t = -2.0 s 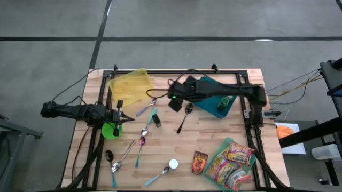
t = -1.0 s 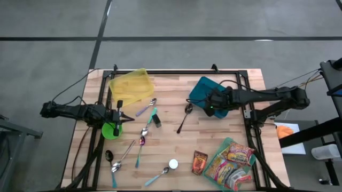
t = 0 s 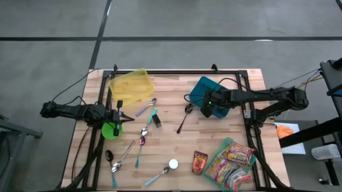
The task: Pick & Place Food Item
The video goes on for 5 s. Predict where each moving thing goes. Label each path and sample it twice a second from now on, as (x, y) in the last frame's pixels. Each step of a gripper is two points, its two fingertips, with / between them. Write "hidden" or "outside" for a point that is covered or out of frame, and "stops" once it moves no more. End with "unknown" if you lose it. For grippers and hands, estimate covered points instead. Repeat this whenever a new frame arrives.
robot's right gripper: (205, 103)/(209, 99) (205, 105)/(209, 100) (205, 105)/(208, 100) (205, 105)/(208, 100) (204, 106)/(209, 99) (200, 101)/(205, 93) (188, 105)/(194, 96) (168, 116)/(175, 107) (155, 121)/(162, 112) (151, 120)/(159, 112) (153, 122)/(161, 114)

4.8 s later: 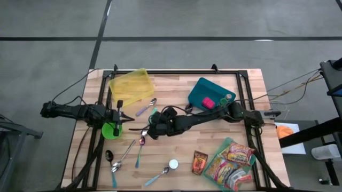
robot's right gripper: (152, 121)/(159, 113) (153, 122)/(160, 114) (153, 123)/(160, 115) (154, 122)/(160, 115) (157, 119)/(160, 116) (157, 119)/(160, 116) (157, 119)/(160, 117) (157, 119)/(160, 117) (157, 119)/(159, 117) (157, 120)/(160, 117) (165, 120)/(167, 117)

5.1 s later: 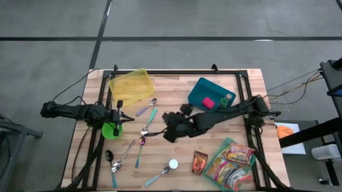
small black box: (167, 118) (183, 111) (196, 98) hidden hidden hidden hidden hidden hidden hidden hidden
robot's right gripper: (167, 120)/(170, 117) (183, 114)/(185, 110) (196, 99)/(199, 96) (203, 88)/(206, 86) (211, 88)/(214, 86) (213, 91)/(216, 89) (215, 93)/(217, 92) (213, 93)/(218, 90) (212, 92)/(218, 89) (208, 88)/(214, 83) (196, 102)/(196, 94)

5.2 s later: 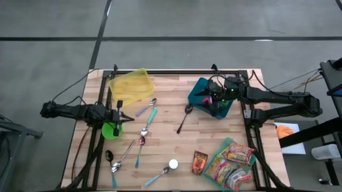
robot's right gripper: (194, 104)/(194, 96) (192, 123)/(191, 113) (184, 148)/(182, 137) (171, 166)/(169, 155) (178, 173)/(179, 161) (179, 174)/(180, 163) (179, 177)/(178, 165) (175, 178)/(174, 162) (174, 169)/(175, 154) (174, 168)/(175, 153) (168, 171)/(169, 156)

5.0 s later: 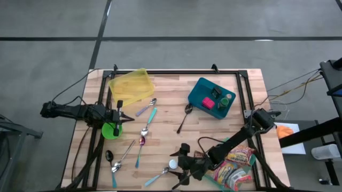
white-capped bottle: (173, 164) (173, 164) (173, 162) (173, 161) (173, 160) (176, 160) (182, 147) (192, 124) (199, 105) (199, 96) (200, 90)
robot's right gripper: (168, 171)/(169, 156) (170, 169)/(172, 155) (169, 168)/(172, 154) (170, 164)/(172, 157) (170, 165)/(172, 157) (173, 166)/(174, 158) (178, 153)/(179, 145) (190, 121)/(193, 113) (195, 107)/(198, 101) (195, 96)/(199, 90) (196, 86)/(201, 82)

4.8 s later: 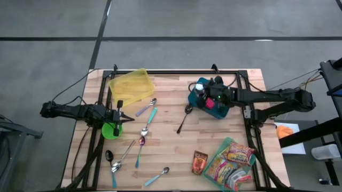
robot's right gripper: (195, 89)/(200, 85) (199, 85)/(204, 82) (200, 88)/(205, 84) (198, 89)/(202, 86) (198, 90)/(204, 86) (198, 87)/(204, 83) (196, 93)/(200, 86) (195, 112)/(195, 103) (191, 126)/(191, 116) (190, 139)/(188, 129) (192, 160)/(189, 149)

